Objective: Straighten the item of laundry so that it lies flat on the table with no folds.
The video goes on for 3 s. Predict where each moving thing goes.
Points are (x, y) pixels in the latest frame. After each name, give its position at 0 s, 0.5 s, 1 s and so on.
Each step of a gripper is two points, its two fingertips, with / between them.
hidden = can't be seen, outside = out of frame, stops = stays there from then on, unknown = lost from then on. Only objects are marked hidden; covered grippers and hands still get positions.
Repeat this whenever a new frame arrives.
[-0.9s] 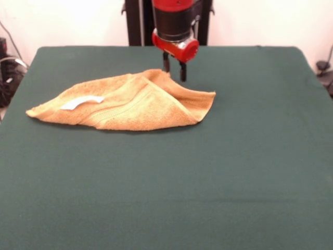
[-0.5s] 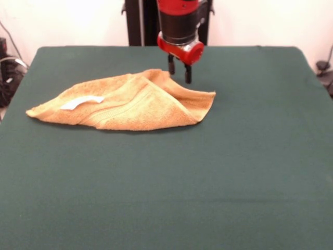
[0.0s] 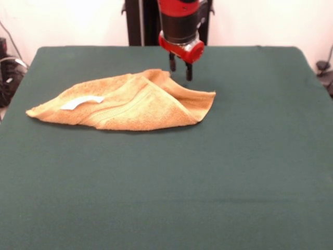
orange towel: (132, 103) (132, 103) (132, 103) (133, 103) (134, 102) (143, 102) (162, 98)
gripper: (188, 79)/(177, 72) (188, 55)/(176, 47) (178, 69)/(165, 61) (167, 86)/(154, 80) (158, 85)/(158, 85) (168, 81)/(168, 81) (190, 73)/(190, 73)

